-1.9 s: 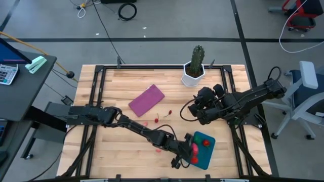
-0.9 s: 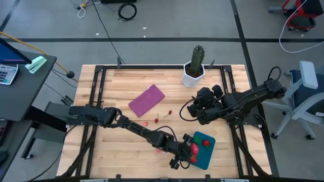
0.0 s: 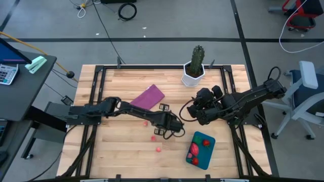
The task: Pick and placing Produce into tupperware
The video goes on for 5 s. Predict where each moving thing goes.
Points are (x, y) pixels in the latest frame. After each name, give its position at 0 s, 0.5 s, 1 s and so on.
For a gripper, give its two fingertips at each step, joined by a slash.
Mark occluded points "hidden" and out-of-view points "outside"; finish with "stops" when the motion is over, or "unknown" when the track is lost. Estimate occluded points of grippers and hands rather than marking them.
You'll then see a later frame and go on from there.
dark red oval cherry: (170, 113) hidden hidden hidden hidden hidden hidden hidden hidden hidden (197, 156)
robot's left gripper: (162, 116)/(162, 119) (164, 115)/(164, 117) (166, 116)/(166, 118) (168, 113)/(168, 117) (168, 112)/(168, 116) (168, 113)/(169, 117) (170, 115)/(170, 116) (180, 138)/(180, 138) (188, 151)/(188, 151) (195, 157)/(195, 157) (195, 155)/(195, 155)
robot's right gripper: (192, 97)/(197, 93) (195, 101)/(200, 97) (194, 103)/(198, 99) (193, 103)/(198, 99) (193, 104)/(197, 101) (193, 105)/(197, 101) (193, 105)/(197, 101) (193, 99)/(198, 95) (205, 94)/(210, 90) (206, 93)/(211, 89) (202, 96)/(207, 92)

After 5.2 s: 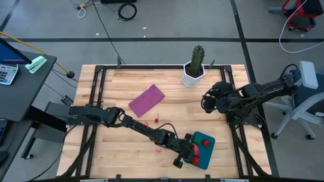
red cherry with stem: (156, 120) (156, 120) (156, 120) (156, 120) (156, 120) (156, 120) (148, 118) stops
robot's left gripper: (194, 155)/(194, 156) (194, 152)/(192, 155) (179, 118)/(177, 124) (130, 93)/(130, 96) (117, 88)/(119, 94) (122, 87)/(123, 93) (122, 84)/(124, 89) stops
robot's right gripper: (202, 96)/(207, 92) (202, 96)/(207, 92) (199, 104)/(202, 100) (178, 129)/(179, 122) (162, 128)/(163, 121) (155, 127)/(156, 119) (156, 126)/(157, 118) (150, 123)/(150, 115) (147, 119)/(148, 111) (151, 121)/(152, 113) (153, 120)/(154, 113)

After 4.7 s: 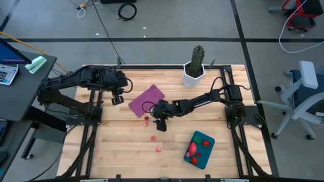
red cherry with stem: (147, 118) (147, 118) (147, 118) (147, 118) hidden hidden hidden hidden hidden (157, 117) (157, 117)
robot's right gripper: (153, 122)/(154, 115) (153, 120)/(154, 112) (146, 114)/(148, 106) (136, 105)/(137, 97) (140, 123)/(141, 115) (143, 120)/(144, 113) (149, 126)/(150, 118) (150, 124)/(151, 117) (152, 121)/(153, 120) (175, 121)/(175, 120) (197, 146)/(198, 145)

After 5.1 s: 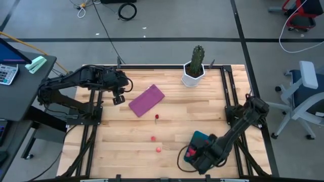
red cherry with stem: (157, 117) (157, 117) (157, 117) (157, 117) (157, 117) (160, 118) (161, 118) (161, 118) (169, 120) (184, 137) (193, 143)
robot's left gripper: (124, 84)/(125, 89) (124, 84)/(125, 88) (125, 86)/(126, 90) (147, 105)/(148, 109) (155, 115)/(156, 120) (159, 115)/(161, 120) (159, 115)/(161, 119) (162, 115)/(163, 119) (167, 118)/(167, 119) (184, 135)/(184, 137) (197, 155)/(197, 157)
robot's right gripper: (199, 150)/(200, 149) (197, 154)/(200, 150) (192, 142)/(196, 136) (185, 122)/(189, 116) (183, 119)/(188, 113) (183, 119)/(188, 113) (183, 119)/(188, 113) (183, 119)/(187, 113) (183, 118)/(188, 112) (197, 107)/(202, 101) (205, 114)/(209, 107)

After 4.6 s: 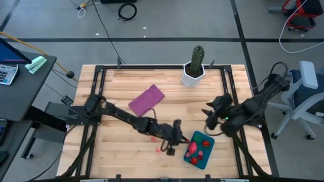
red cherry with stem: (187, 141) (195, 144) hidden (193, 154) (193, 154) (193, 154) (193, 154) (193, 154) (193, 154) (193, 154) hidden
robot's left gripper: (188, 141)/(188, 142) (197, 156)/(196, 158) (197, 149)/(195, 156) (187, 129)/(186, 136) (153, 89)/(155, 96) (136, 68)/(139, 75) (135, 65)/(139, 72) stops
robot's right gripper: (201, 109)/(206, 103) (204, 115)/(208, 108) (203, 117)/(206, 110) (202, 116)/(206, 110) (189, 137)/(190, 130) (166, 144)/(167, 137) (157, 155)/(158, 148) (158, 156)/(158, 149) (159, 155)/(159, 150) (161, 149)/(161, 148) (196, 146)/(197, 146)

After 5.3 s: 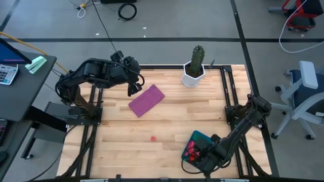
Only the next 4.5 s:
pink raspberry: (153, 139) (153, 139) (153, 139) (153, 139) (153, 139) (153, 139) (153, 139) hidden (168, 140) (186, 144)
robot's left gripper: (135, 66)/(139, 72) (135, 66)/(139, 72) (136, 67)/(139, 74) (141, 101)/(142, 106) (148, 129)/(147, 133) (152, 134)/(150, 142) (154, 135)/(152, 142) (154, 136)/(153, 141) (169, 138)/(169, 140) (191, 145)/(191, 146)
robot's right gripper: (202, 151)/(203, 150) (199, 148)/(202, 144) (191, 148)/(194, 143) (179, 137)/(181, 133) (178, 135)/(181, 130) (177, 133)/(180, 128) (177, 133)/(180, 128) (177, 133)/(180, 128) (182, 127)/(185, 122) (201, 111)/(203, 106)

